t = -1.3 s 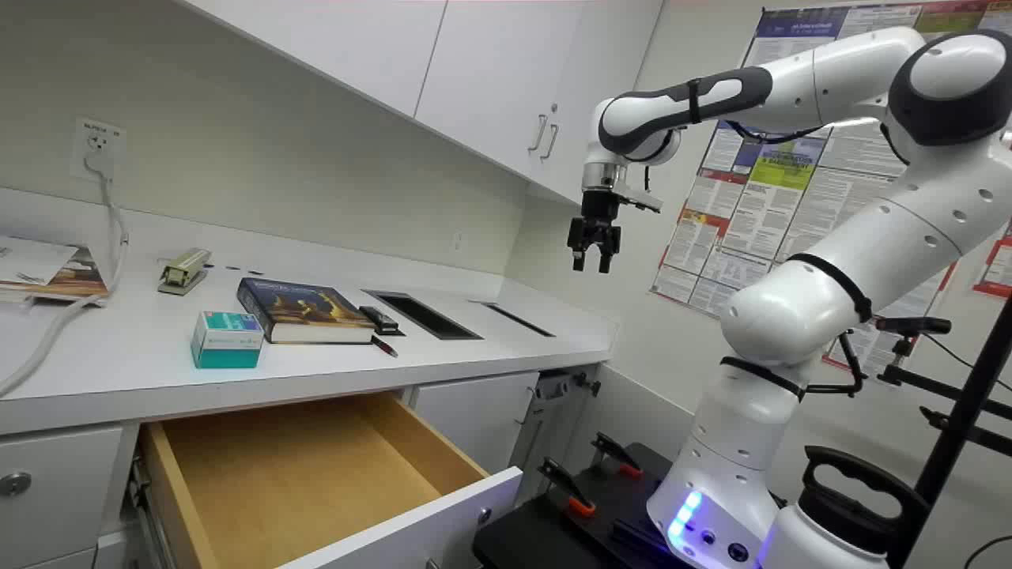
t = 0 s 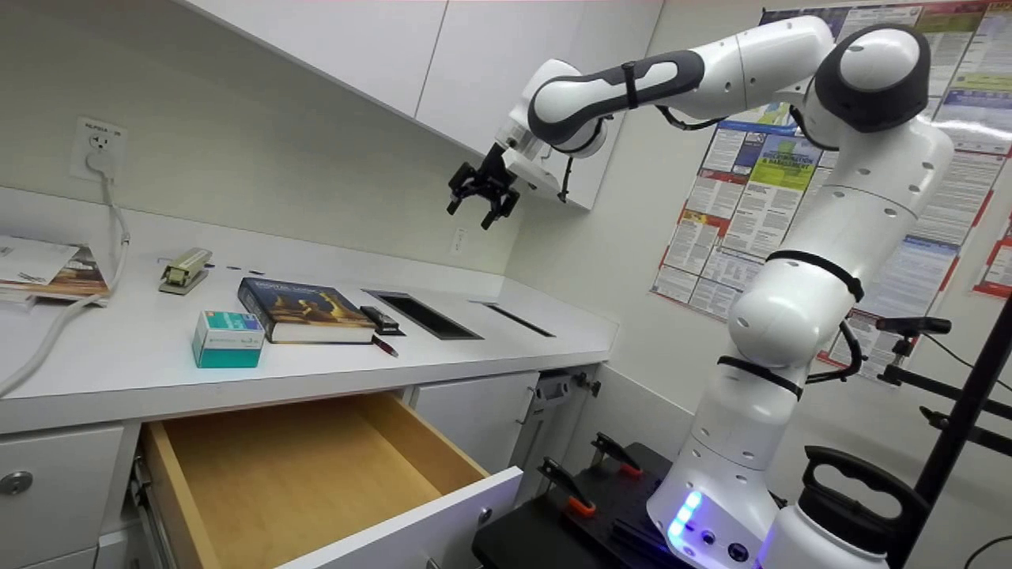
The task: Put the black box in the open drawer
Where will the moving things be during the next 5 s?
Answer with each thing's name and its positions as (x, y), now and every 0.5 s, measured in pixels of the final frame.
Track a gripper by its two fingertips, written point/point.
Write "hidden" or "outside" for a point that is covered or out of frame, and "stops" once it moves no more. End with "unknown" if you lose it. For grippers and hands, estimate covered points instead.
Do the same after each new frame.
black box: (381, 321) (381, 321) (381, 321) (381, 321) (381, 321) (381, 321) (381, 321) (381, 316) (401, 302) (434, 284) (453, 281)
gripper: (482, 226)/(451, 213) (475, 228)/(444, 216) (450, 260)/(418, 252) (422, 290)/(391, 287) (410, 299)/(378, 299) (403, 311)/(371, 312) (393, 318)/(373, 319) (389, 317)/(376, 318) (399, 295)/(386, 295) (444, 280)/(436, 281) (466, 277)/(459, 278)

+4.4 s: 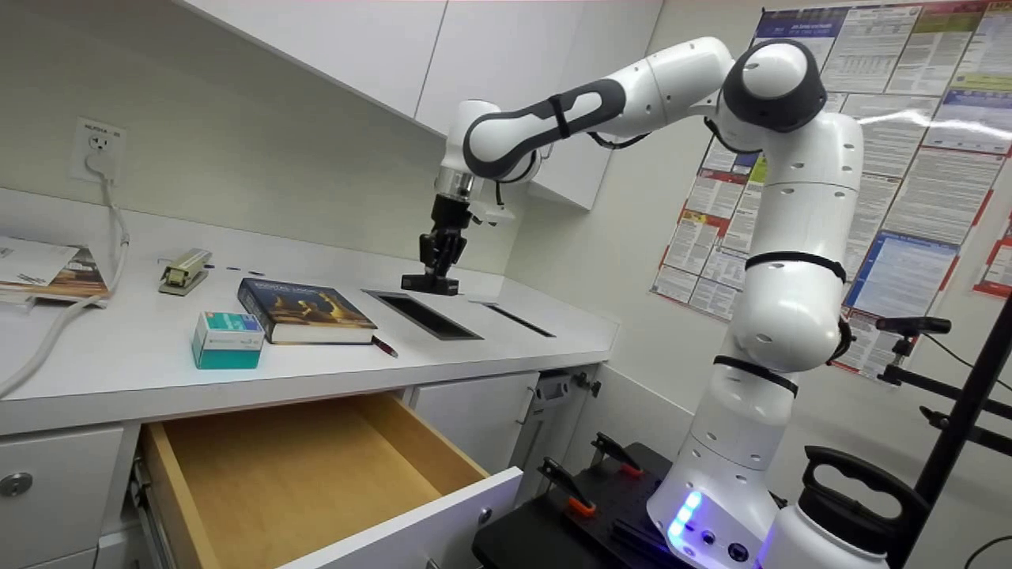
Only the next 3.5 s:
black box: (430, 284) (449, 281) (447, 296) (419, 351) (385, 404) (342, 455) (307, 501) (304, 504)
gripper: (437, 282)/(427, 284) (465, 276)/(459, 278) (456, 284)/(451, 288) (426, 343)/(424, 354) (399, 393)/(399, 406) (349, 444)/(348, 458) (311, 479)/(307, 505) (348, 412)/(348, 453)

